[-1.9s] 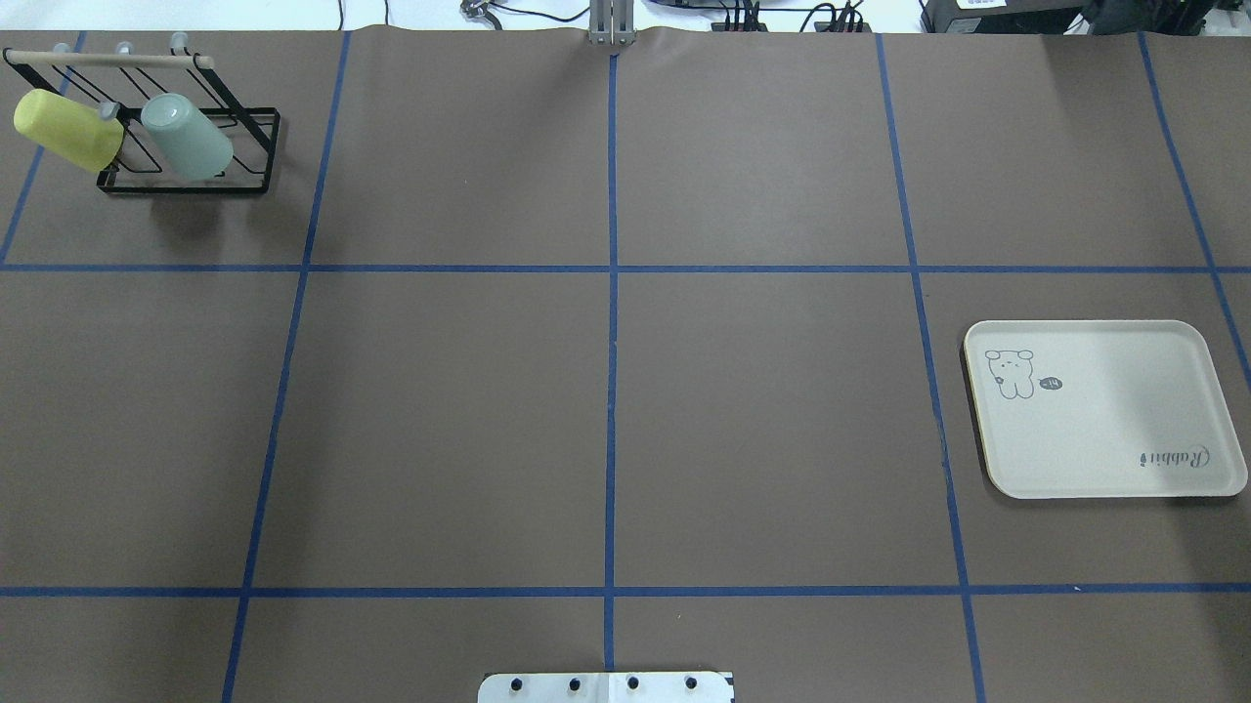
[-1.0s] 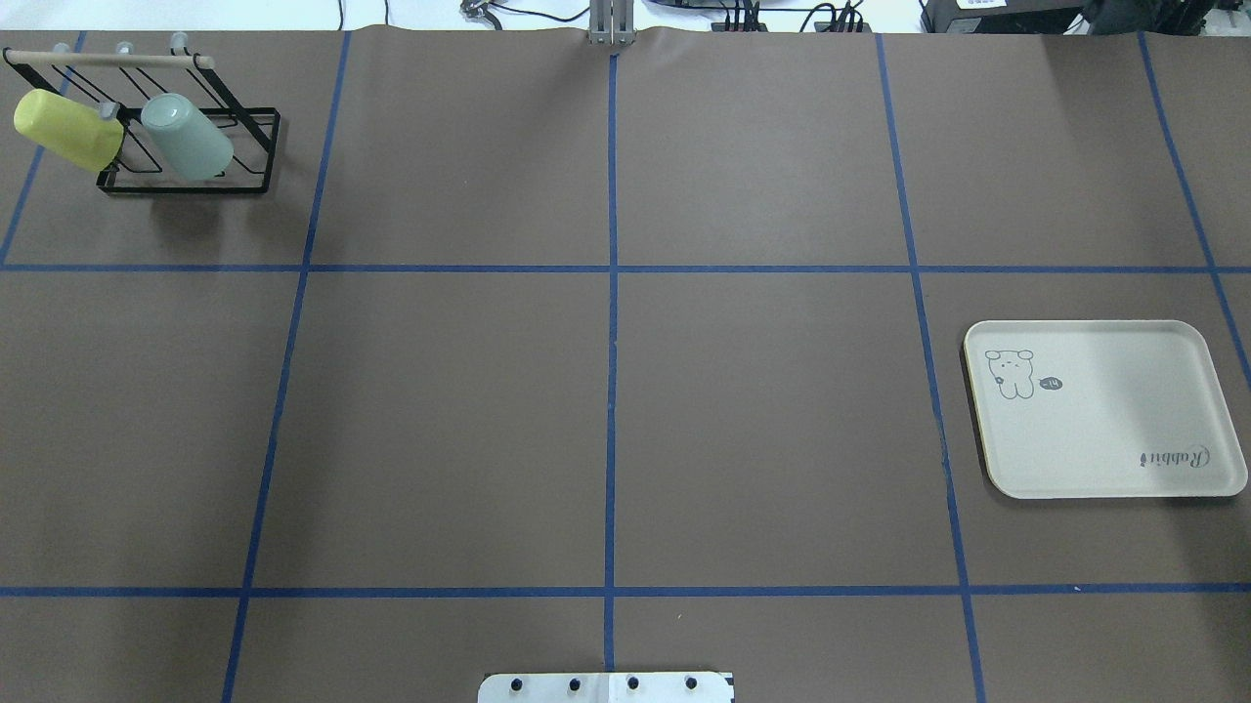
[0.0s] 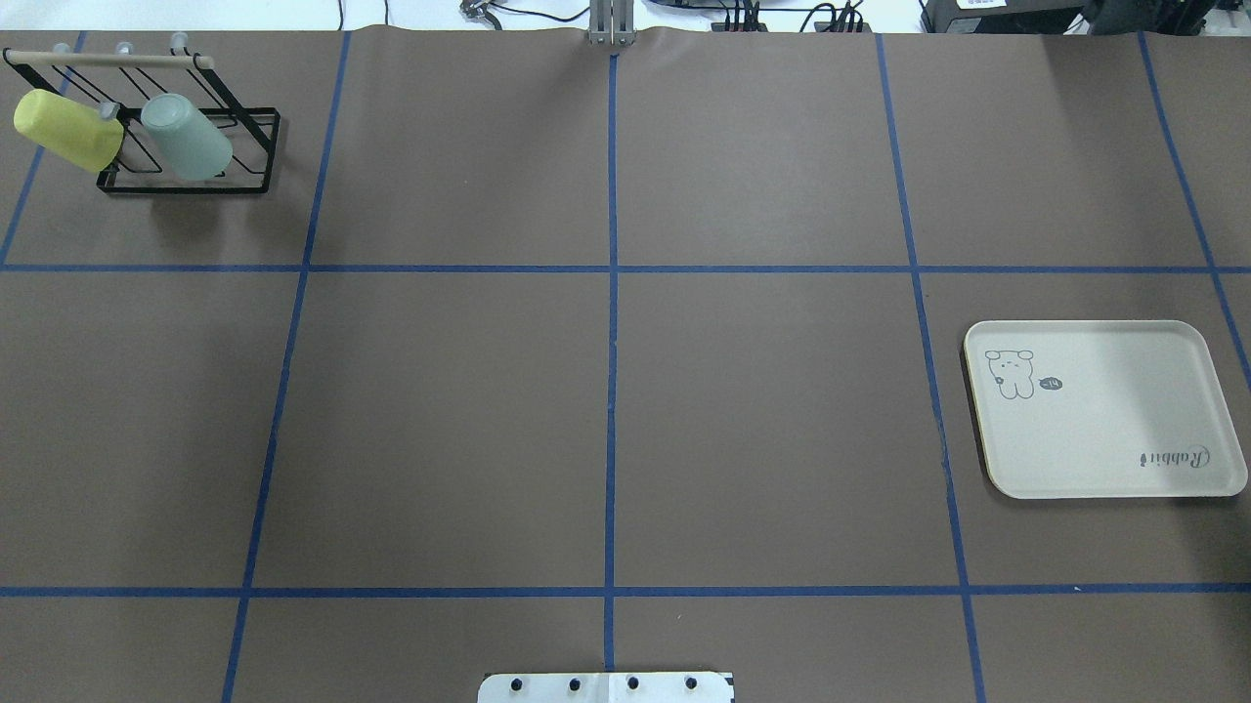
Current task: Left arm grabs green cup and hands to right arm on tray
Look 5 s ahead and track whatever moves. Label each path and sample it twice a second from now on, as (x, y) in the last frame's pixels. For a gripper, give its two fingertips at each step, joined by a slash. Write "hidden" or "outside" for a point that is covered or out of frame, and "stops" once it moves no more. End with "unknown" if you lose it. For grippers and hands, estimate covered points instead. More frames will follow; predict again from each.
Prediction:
pale green cup: (188, 137) (188, 137) (188, 137) (188, 137) (188, 137) (188, 137) (177, 124) (154, 98) (133, 72) (166, 61) (270, 72)
robot's left gripper: outside (28, 88)/(87, 121) (123, 95)/(185, 123) (128, 99)/(192, 127) (145, 106)/(208, 135) (152, 113)/(213, 143) (155, 118)/(201, 140) (136, 80)/(185, 103) (90, 54)/(139, 75) (113, 43)/(164, 54) (252, 67)/(301, 67)

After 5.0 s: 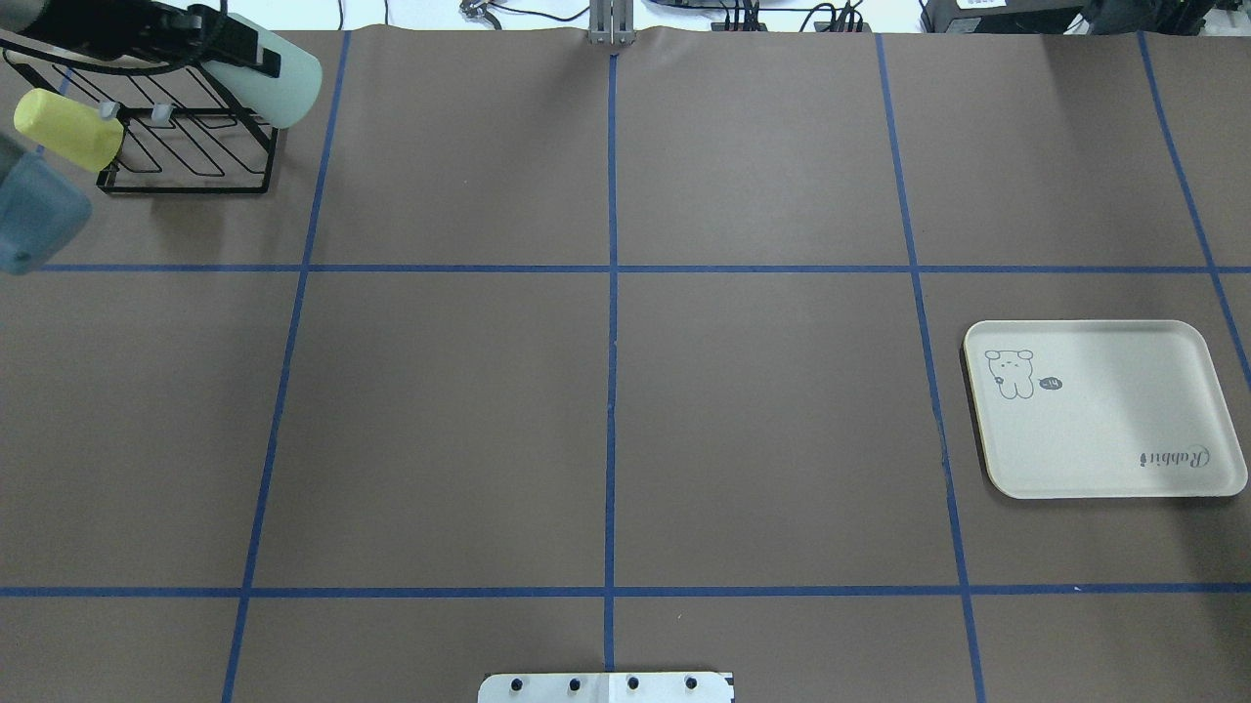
pale green cup: (262, 70) (342, 86) (427, 104) (532, 144) (572, 151) (590, 148) stops
robot's left gripper: (238, 64)/(287, 66) (363, 90)/(409, 79) (420, 117)/(465, 100) (499, 151)/(545, 128) (541, 167)/(577, 130) (561, 169)/(587, 118) stops
robot's right gripper: outside outside (1199, 112)/(1218, 145) (1083, 87)/(1075, 131) (1057, 51)/(1012, 113) (997, 68)/(924, 136) (906, 99)/(828, 172) (790, 85)/(736, 166) (704, 69)/(672, 155) (663, 65)/(642, 147) (641, 77)/(630, 127)

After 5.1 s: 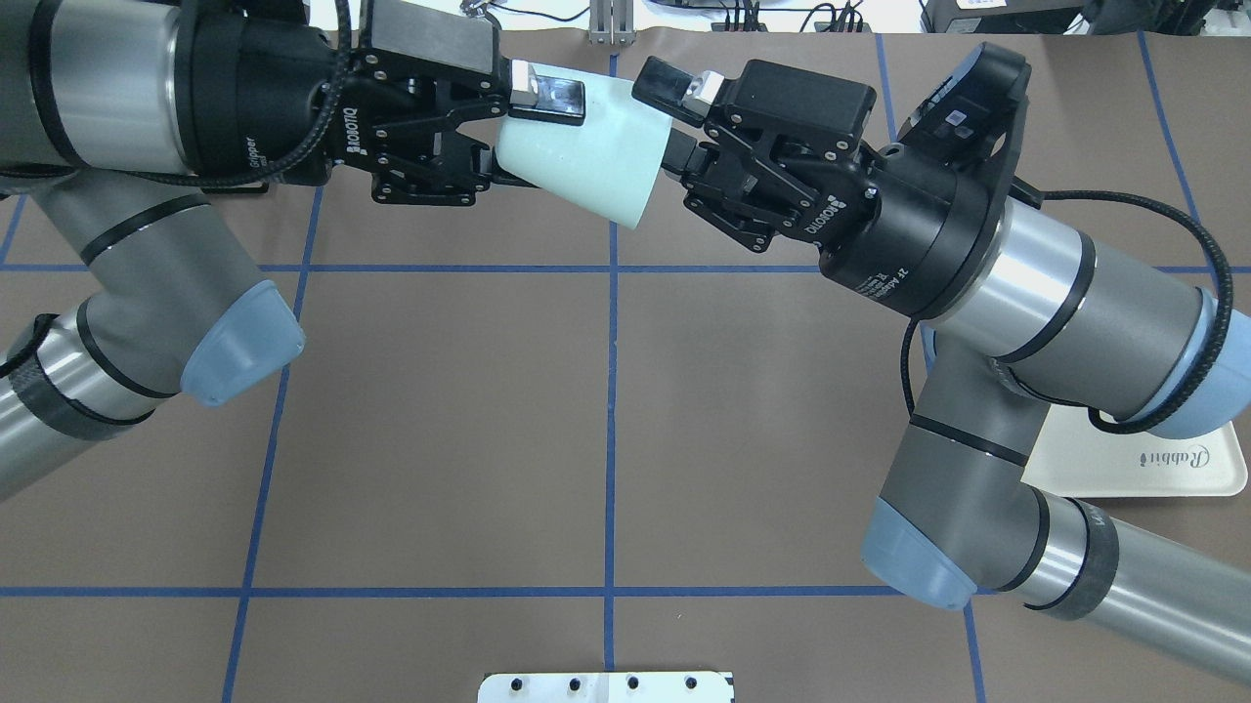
pale green cup: (592, 143) (592, 143) (616, 144) (642, 146) (728, 151) (896, 162) (1050, 211) (1139, 281) (1181, 329) (1169, 352) (1132, 365)
robot's left gripper: (562, 167)/(587, 110) (563, 167)/(588, 110) (547, 166)/(579, 86) (538, 161)/(569, 82) (516, 178)/(546, 108) (477, 199)/(516, 153) (397, 198)/(453, 183) (243, 182)/(307, 192) (30, 154)/(103, 184) outside outside
robot's right gripper: (640, 78)/(629, 126) (634, 90)/(629, 113) (640, 102)/(639, 105) (681, 114)/(681, 117) (729, 103)/(729, 106) (900, 98)/(902, 101) (1035, 179)/(1037, 180) (1115, 255)/(1118, 256) (1155, 323)/(1159, 323) (1130, 347)/(1133, 347) (1103, 355)/(1106, 355)

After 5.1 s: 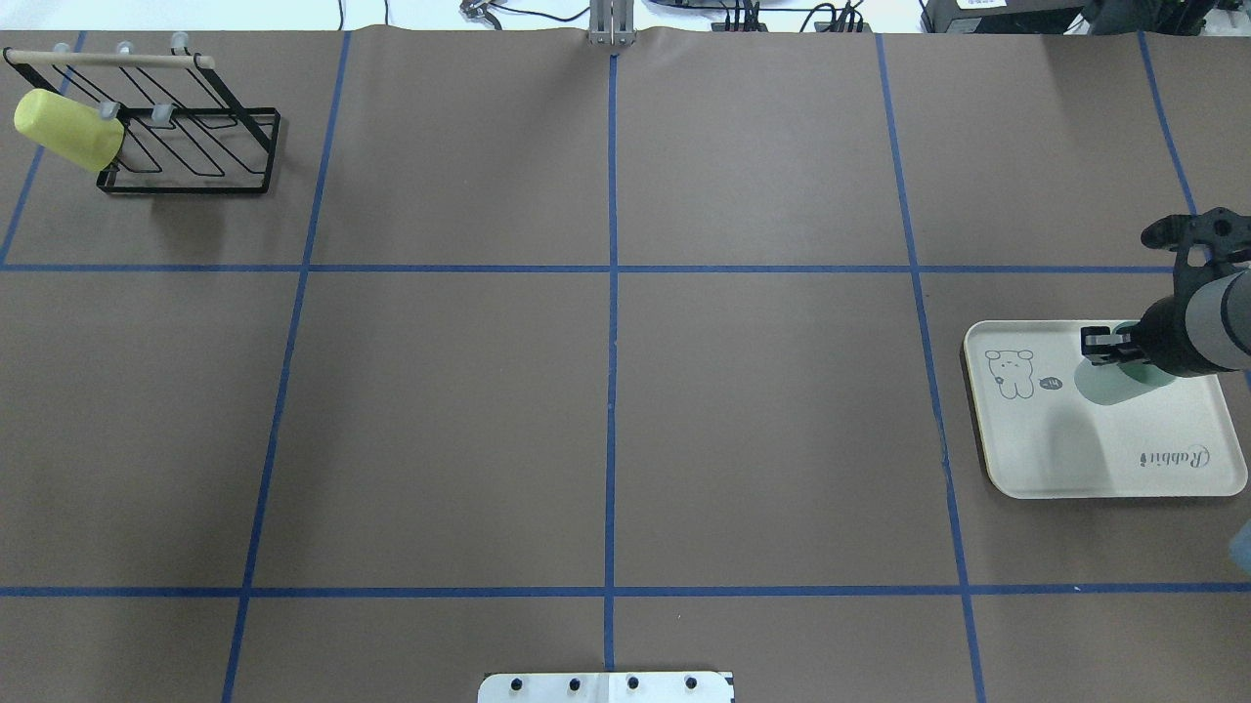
pale green cup: (1126, 367) (1104, 370) (1089, 377) stops
robot's right gripper: (1097, 355)/(1101, 356) (1075, 361)/(1078, 362) (1069, 366)/(1072, 366) (1043, 357)/(1093, 362) (1112, 322)/(1195, 323) outside outside outside outside outside outside

